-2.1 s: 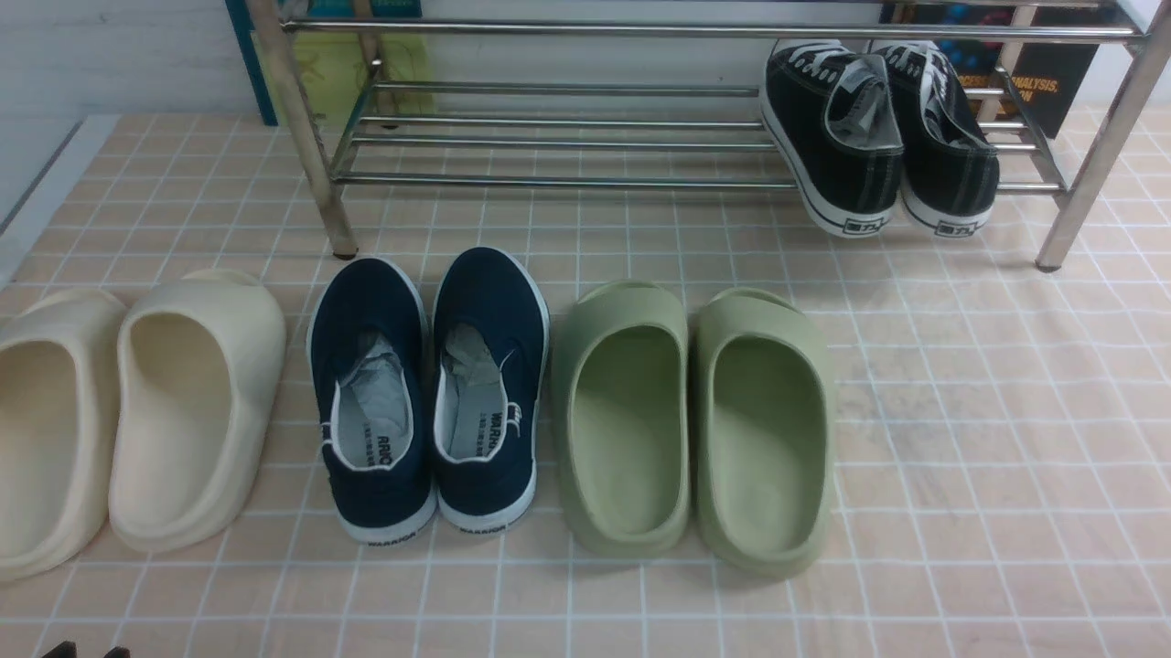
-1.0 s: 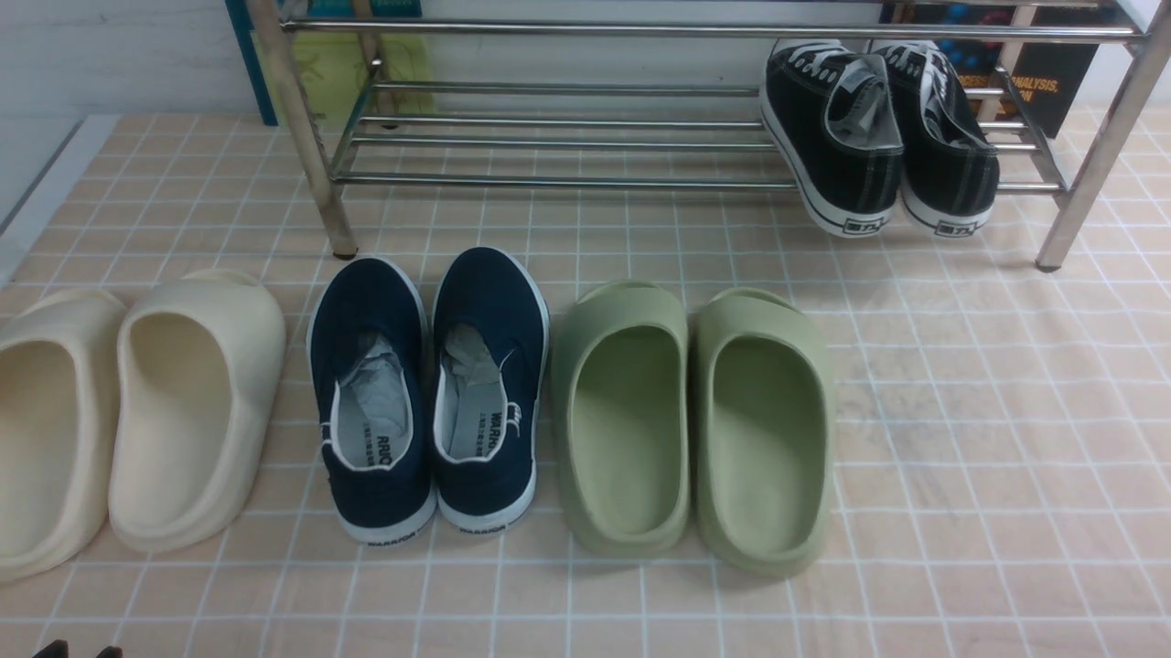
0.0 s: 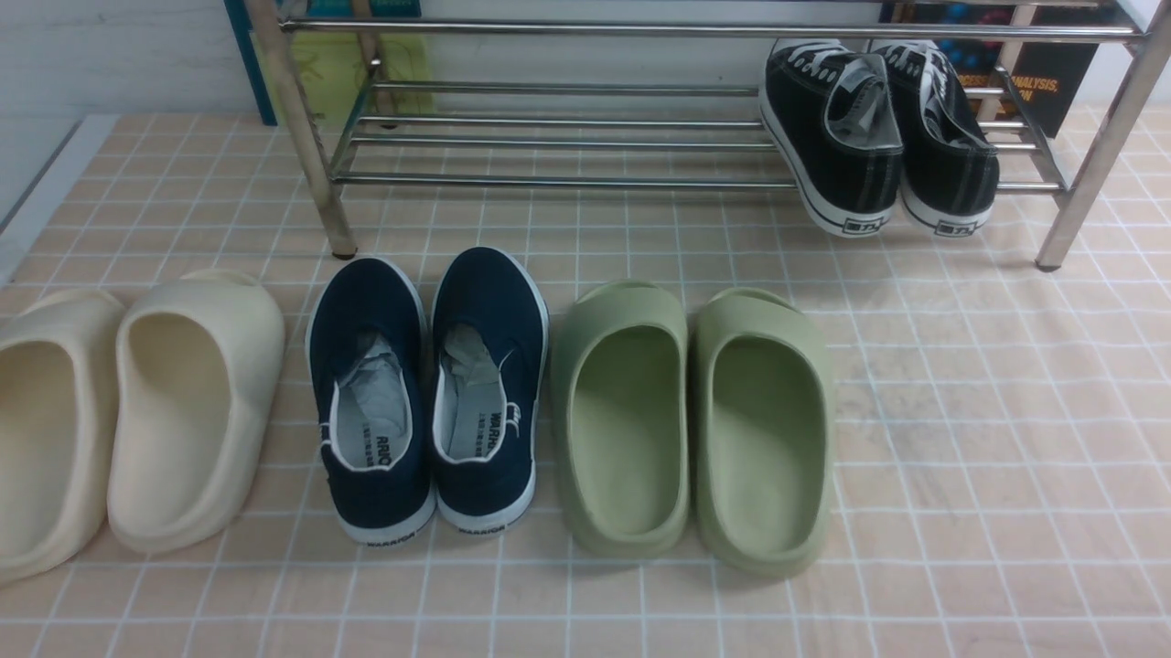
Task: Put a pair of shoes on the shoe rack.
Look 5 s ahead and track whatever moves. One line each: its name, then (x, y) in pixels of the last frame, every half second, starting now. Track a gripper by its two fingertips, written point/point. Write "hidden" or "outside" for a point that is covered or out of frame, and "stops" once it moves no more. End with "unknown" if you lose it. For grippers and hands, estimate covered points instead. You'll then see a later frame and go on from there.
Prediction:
navy canvas shoe: (371, 398) (371, 398) (371, 398) (371, 398) (362, 402) (381, 199) (432, 106) (467, 126) stops
robot's left gripper: outside (13, 380)/(67, 371) (223, 374)/(263, 367) (320, 402)/(372, 395) (355, 419)/(363, 418) (364, 208)/(369, 208) (428, 120)/(432, 120) (439, 113)/(468, 108) (390, 69)/(439, 66) (378, 153)/(433, 153) (461, 386)/(511, 399)

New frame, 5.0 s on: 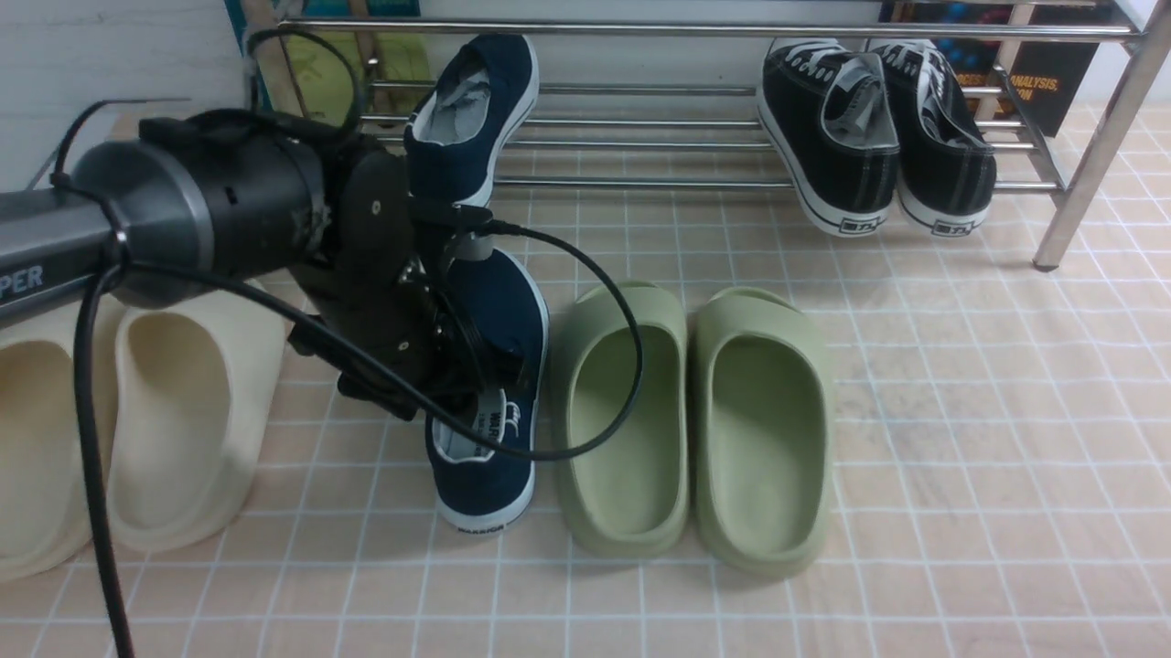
navy canvas shoe: (487, 387) (494, 345) (520, 265) (589, 159) (585, 124) (573, 128) stops
robot's left gripper: (461, 386)/(511, 399) (476, 405)/(483, 407) (508, 231)/(512, 232) (590, 153)/(593, 153) (582, 126)/(586, 125) (563, 125)/(608, 117) (490, 45)/(522, 47) (477, 106)/(477, 106) (494, 127)/(495, 127) (525, 103)/(527, 103) (572, 161)/(576, 162)

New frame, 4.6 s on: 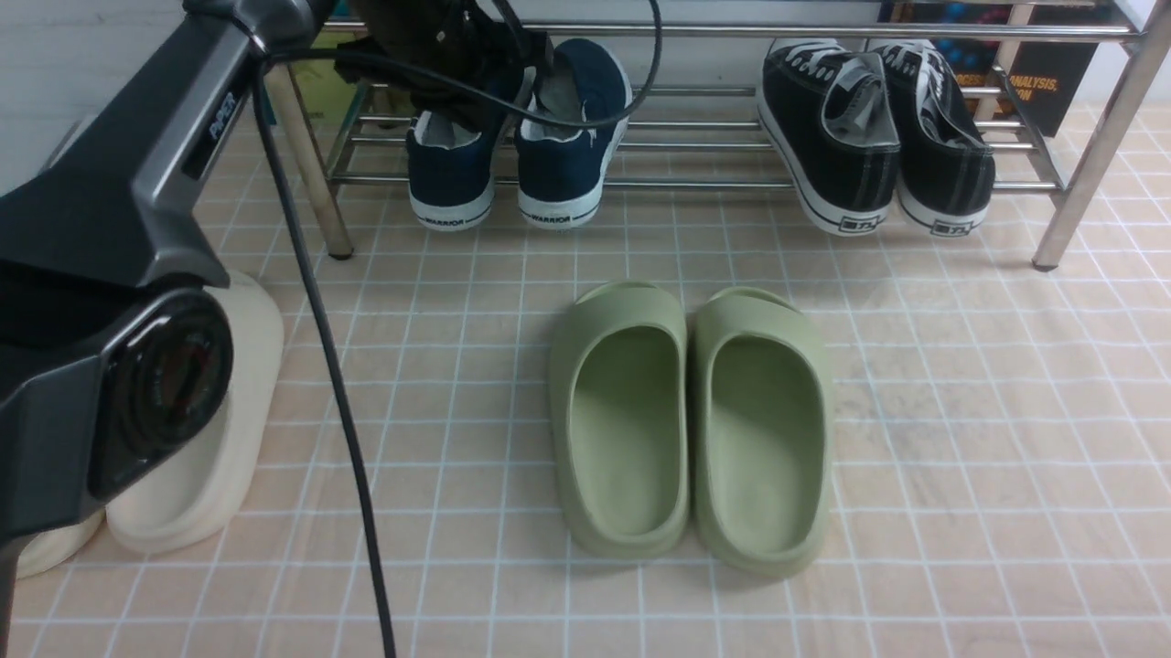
robot's left gripper: (524, 100)/(527, 100) (573, 175)/(577, 176) (565, 92)/(570, 92) (584, 134)/(591, 134) (582, 153)/(589, 153) (568, 90)/(578, 90) (564, 221)/(573, 222) (589, 156)/(599, 156) (529, 134)/(539, 137) outside outside/(11, 200)

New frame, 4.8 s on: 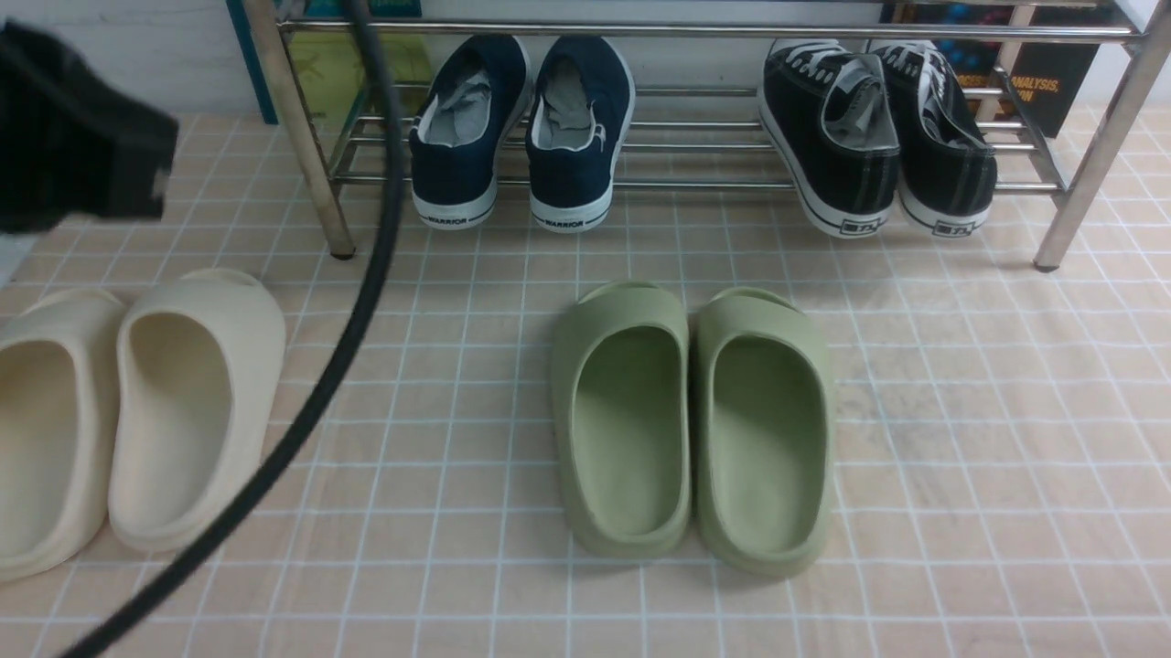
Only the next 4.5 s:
robot's left gripper: (200, 74)/(218, 80) outside (7, 504)/(8, 504) outside (67, 559)/(72, 560) (103, 635)/(109, 635) stops

